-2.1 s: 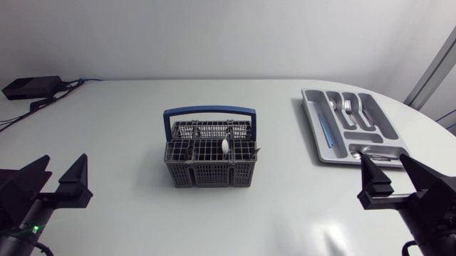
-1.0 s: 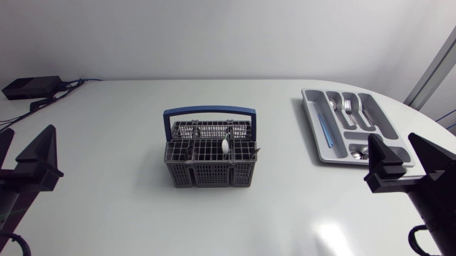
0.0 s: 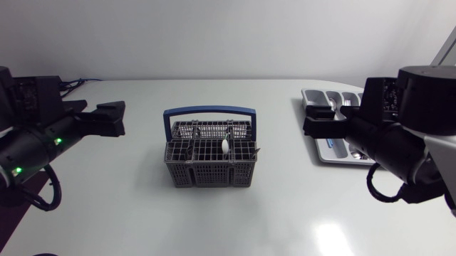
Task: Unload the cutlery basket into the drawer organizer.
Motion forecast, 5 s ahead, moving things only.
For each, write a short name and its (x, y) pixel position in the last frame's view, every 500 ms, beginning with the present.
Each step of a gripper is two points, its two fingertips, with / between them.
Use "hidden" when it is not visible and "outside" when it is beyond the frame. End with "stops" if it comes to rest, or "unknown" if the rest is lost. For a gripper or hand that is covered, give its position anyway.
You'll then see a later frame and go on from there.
small silver spoon: (249, 160) (249, 160) (249, 160) (249, 160) (249, 160) (248, 159) (248, 158) (251, 147) (268, 134) (315, 138) (364, 136)
robot's left gripper: (90, 107)/(130, 109) (124, 126)/(160, 136) (145, 137)/(178, 150) (151, 138)/(182, 153) (154, 135)/(185, 150) (154, 135)/(186, 150) (155, 137)/(185, 152) (153, 138)/(184, 154) (151, 147)/(181, 165) (155, 146)/(188, 164) (163, 144)/(193, 160)
robot's right gripper: (304, 109)/(341, 111) (268, 134)/(300, 142) (256, 140)/(279, 150) (256, 149)/(268, 157) (254, 154)/(261, 158) (252, 155)/(253, 155) (253, 150)/(253, 150) (255, 138)/(255, 138) (271, 120)/(271, 120) (320, 125)/(320, 125) (364, 129)/(364, 129)

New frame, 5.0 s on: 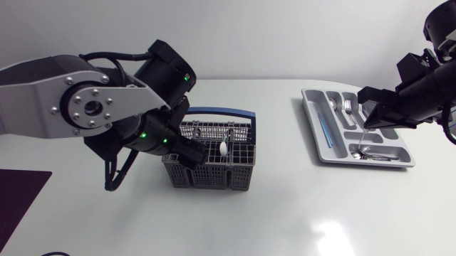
small silver spoon: (364, 136) (379, 143) (381, 151) (376, 155) (378, 155) (378, 155) (378, 155) (378, 155) hidden hidden hidden
robot's left gripper: (163, 144)/(193, 160) (169, 144)/(197, 157) (170, 144)/(196, 157) (179, 149)/(192, 156) (178, 156)/(185, 160) (183, 157)/(184, 158) (182, 153)/(182, 154) (178, 151)/(178, 151) (169, 146)/(170, 146) (158, 137)/(158, 137) (167, 140)/(167, 140)
robot's right gripper: (364, 129)/(364, 129) (385, 130)/(385, 130) (378, 145)/(388, 146) (369, 148)/(403, 143) (345, 135)/(383, 130) (311, 145)/(348, 140) (284, 158)/(320, 151) (281, 162)/(317, 155) (281, 163)/(317, 155) (277, 167)/(315, 157) (254, 184)/(286, 164)

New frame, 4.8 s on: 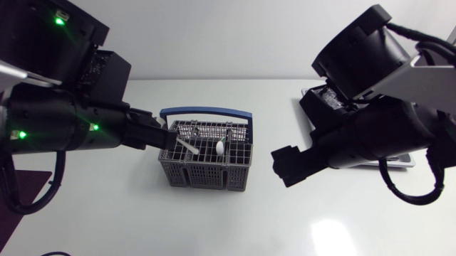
shiny purple metal spoon: (176, 137) (194, 154) (212, 171) (221, 176) (223, 177) (244, 181) (297, 174) (334, 171) (351, 166) (365, 160) (375, 156)
robot's left gripper: (159, 134)/(159, 134) (176, 153)/(177, 153) (195, 165)/(195, 166) (204, 171)/(204, 171) (203, 171)/(203, 171) (193, 129)/(194, 129) (180, 126)/(209, 129) (187, 139)/(214, 154) (196, 144)/(223, 163) (197, 141)/(225, 157) (194, 140)/(224, 153)
robot's right gripper: (273, 173)/(309, 158) (238, 188)/(262, 159) (220, 199)/(239, 163) (218, 187)/(227, 167) (219, 183)/(219, 182) (238, 193)/(239, 193) (295, 181)/(295, 180) (328, 178)/(328, 178) (361, 165)/(361, 165) (374, 157)/(374, 157) (378, 162)/(377, 143)

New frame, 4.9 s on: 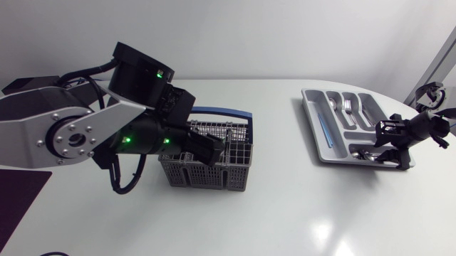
white plastic spoon: (220, 156) (220, 156) (220, 156) hidden hidden hidden (220, 142) (215, 129) (223, 141) (245, 180) (257, 204)
robot's left gripper: (196, 141)/(225, 154) (191, 149)/(219, 159) (196, 149)/(222, 157) (202, 147)/(228, 156) (205, 149)/(231, 157) (209, 151)/(234, 159) (208, 140)/(233, 143) (215, 122)/(215, 122) (217, 137)/(218, 137) (250, 192)/(250, 192) (256, 212)/(256, 213)
robot's right gripper: (375, 164)/(374, 149) (370, 153)/(373, 129) (331, 163)/(338, 137) (308, 178)/(317, 149) (303, 184)/(312, 154) (300, 186)/(309, 156) (301, 191)/(310, 159) (301, 190)/(312, 156) (288, 209)/(295, 166) (263, 244)/(260, 200) (255, 231)/(252, 213)

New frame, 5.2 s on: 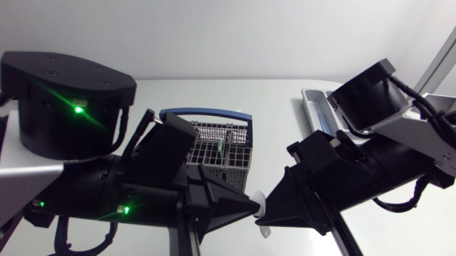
white plastic spoon: (261, 213) (285, 202) (309, 191) (334, 176) (360, 157) (386, 138) (382, 143) (379, 148) (375, 154) hidden hidden
robot's left gripper: (257, 216)/(257, 217) (242, 190)/(255, 206) (215, 123)/(250, 134) (200, 132)/(236, 144) (194, 132)/(229, 146) (195, 130)/(230, 143) (194, 133)/(227, 147) (201, 138)/(230, 151) (206, 141)/(228, 151) (209, 143)/(220, 147) (215, 148)/(218, 149)
robot's right gripper: (255, 227)/(254, 221) (260, 223)/(260, 223) (289, 209)/(289, 209) (344, 172)/(344, 172) (369, 150)/(369, 150) (381, 145)/(381, 144) (380, 165)/(383, 143) (366, 158)/(375, 129) (345, 169)/(354, 138) (322, 181)/(331, 148) (317, 187)/(325, 154)

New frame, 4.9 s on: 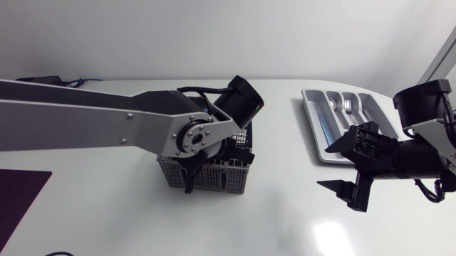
light green plastic spoon: hidden hidden hidden hidden hidden hidden (244, 152) (248, 158) (251, 158) (253, 154) (291, 157)
robot's left gripper: (214, 147)/(219, 149) (218, 149)/(218, 149) (219, 143)/(220, 144) (218, 129)/(218, 129) (217, 126)/(218, 127) (223, 127)/(224, 127) (233, 145)/(234, 146) (234, 147)/(235, 147) (233, 147)/(235, 148) (208, 137)/(242, 135) (167, 116)/(200, 107)
robot's right gripper: (317, 186)/(326, 153) (315, 194)/(323, 160) (314, 195)/(323, 161) (313, 197)/(321, 161) (312, 199)/(319, 163) (296, 198)/(304, 159) (259, 187)/(270, 151) (239, 178)/(248, 153) (241, 161)/(242, 159) (246, 159)/(247, 158) (278, 164)/(279, 163)

